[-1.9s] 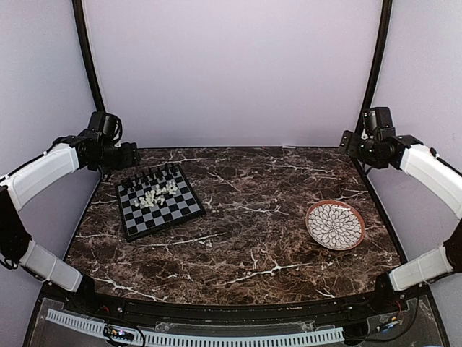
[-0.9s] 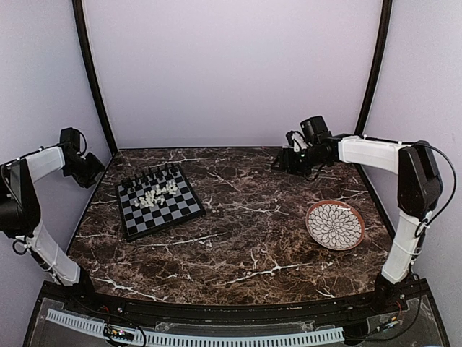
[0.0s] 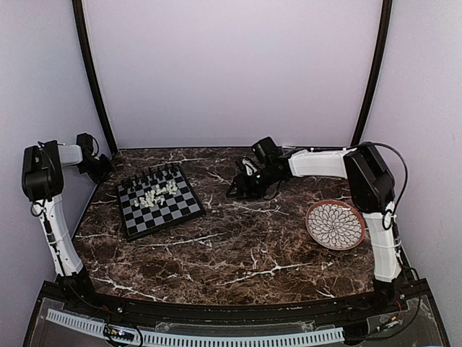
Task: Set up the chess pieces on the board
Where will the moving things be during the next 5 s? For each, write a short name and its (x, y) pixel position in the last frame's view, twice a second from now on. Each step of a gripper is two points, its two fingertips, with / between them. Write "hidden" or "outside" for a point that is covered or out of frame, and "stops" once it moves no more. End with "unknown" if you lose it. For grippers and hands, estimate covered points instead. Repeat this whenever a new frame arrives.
black and grey chessboard: (159, 202) (159, 202) (163, 205) (165, 207) (166, 208) (166, 208) (168, 207) (179, 211) (196, 222) (210, 233) (212, 234)
white chess bishop: (173, 189) (174, 189) (177, 190) (179, 191) (180, 192) (180, 192) (182, 191) (197, 196) (217, 211) (234, 224) (235, 226)
white chess bishop: (148, 197) (149, 197) (152, 201) (154, 202) (154, 203) (154, 203) (157, 202) (168, 204) (186, 215) (200, 226) (201, 228)
white chess knight: (142, 201) (143, 201) (147, 205) (149, 207) (150, 207) (150, 207) (152, 206) (163, 209) (179, 219) (193, 228) (194, 230)
white chess rook: (158, 189) (159, 189) (161, 192) (163, 193) (164, 194) (164, 194) (166, 192) (178, 196) (199, 208) (215, 219) (217, 220)
robot's left gripper: (111, 177)/(115, 171) (118, 183)/(120, 180) (132, 186)/(133, 184) (120, 187)/(126, 181) (116, 202)/(121, 196) (118, 201)/(123, 193) (119, 196)/(122, 189) (131, 193)/(134, 189) (153, 195)/(155, 192) (171, 200)/(175, 196) (158, 182)/(167, 176)
robot's right gripper: (227, 196)/(237, 198) (225, 198)/(236, 201) (232, 210)/(242, 212) (220, 198)/(230, 200) (215, 197)/(224, 199) (208, 205)/(216, 207) (209, 206)/(215, 207) (219, 214)/(225, 215) (235, 227)/(242, 227) (253, 241)/(260, 241) (270, 232)/(278, 229)

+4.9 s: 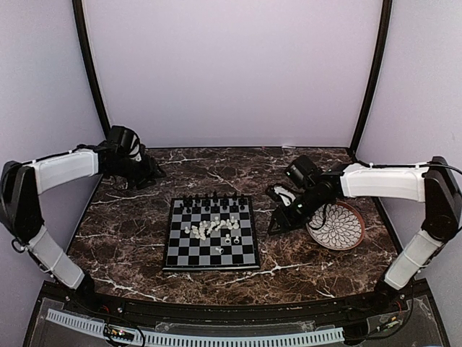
robot's left gripper: (157, 183)/(167, 176) (172, 221)/(182, 220) (169, 221)/(182, 219) (171, 221)/(183, 219) (172, 221)/(184, 219) (172, 221)/(184, 219) (171, 219)/(183, 217) (170, 221)/(182, 218) stops
robot's right gripper: (269, 233)/(277, 231) (254, 240)/(261, 235) (246, 232)/(255, 224) (243, 235)/(250, 228) (237, 237)/(244, 230) (241, 235)/(247, 228) (242, 225)/(249, 217) (237, 226)/(244, 220) (232, 220)/(236, 216) (235, 223)/(237, 221) (237, 220)/(239, 219)

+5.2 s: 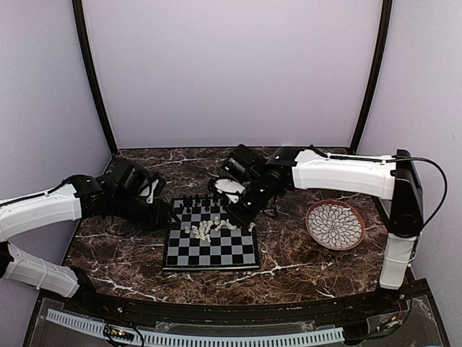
white chess bishop: (232, 226) (227, 251) (226, 257) stops
robot's left gripper: (168, 226)/(180, 224) (167, 223)/(179, 220) (166, 223)/(178, 220) (167, 224)/(179, 221) (169, 224)/(180, 221) (192, 213)/(203, 212) (199, 221)/(207, 222) (199, 224)/(206, 224) (200, 223)/(205, 224) (200, 224)/(202, 224) (189, 211)/(191, 211)
robot's right gripper: (231, 223)/(233, 222) (224, 251)/(226, 250) (224, 254)/(225, 252) (224, 256)/(225, 254) (220, 244)/(226, 237) (239, 225)/(247, 220) stops

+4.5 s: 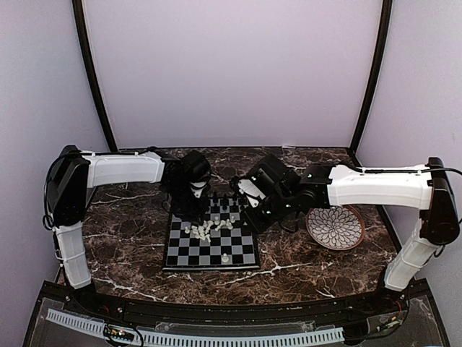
white chess bishop: (201, 227) (196, 234) (192, 242) (197, 252) (197, 255) (196, 256) stops
robot's left gripper: (200, 224)/(202, 224) (189, 211)/(191, 211) (190, 239)/(193, 240) (196, 250)/(198, 250) (196, 253)/(198, 254) (195, 254)/(197, 255) (191, 254)/(195, 255) (191, 231)/(202, 235) (187, 221)/(195, 223) (189, 222)/(197, 224) (191, 226)/(199, 228)

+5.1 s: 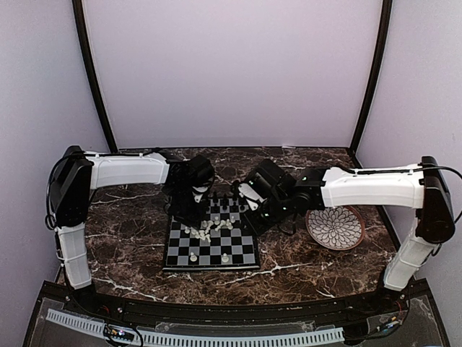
white chess knight: (194, 230) (194, 230) (194, 230) (194, 230) (194, 230) (193, 230) (179, 242) (179, 253) (182, 259) stops
robot's left gripper: (191, 226)/(199, 228) (192, 227)/(198, 229) (194, 224)/(197, 225) (190, 213)/(195, 215) (190, 225)/(196, 226) (192, 230)/(194, 230) (176, 228)/(178, 228) (180, 256)/(182, 256) (181, 257)/(183, 257) (177, 249)/(188, 252) (202, 213)/(210, 215)

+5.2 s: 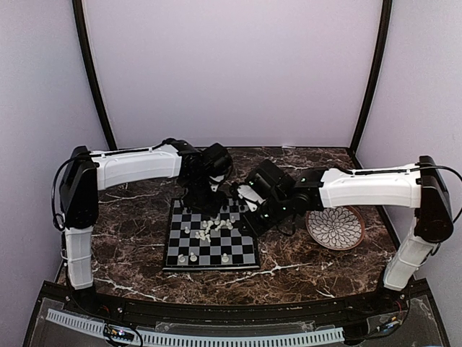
white chess rook: (217, 220) (217, 220) (217, 218) (183, 231) (162, 256) (169, 260) stops
robot's left gripper: (207, 214)/(215, 216) (212, 215)/(219, 217) (217, 215)/(220, 216) (192, 204)/(195, 205) (158, 254)/(161, 255) (169, 257)/(172, 258) (169, 260)/(172, 260) (169, 257)/(173, 258) (165, 251)/(175, 253) (175, 221)/(186, 222) (183, 222)/(191, 223)
robot's right gripper: (240, 231)/(247, 226) (246, 232)/(254, 227) (250, 231)/(257, 227) (248, 232)/(256, 227) (240, 232)/(247, 228) (239, 233)/(246, 228) (239, 233)/(246, 228) (239, 233)/(247, 228) (240, 233)/(247, 228) (241, 232)/(248, 228) (246, 233)/(254, 229)

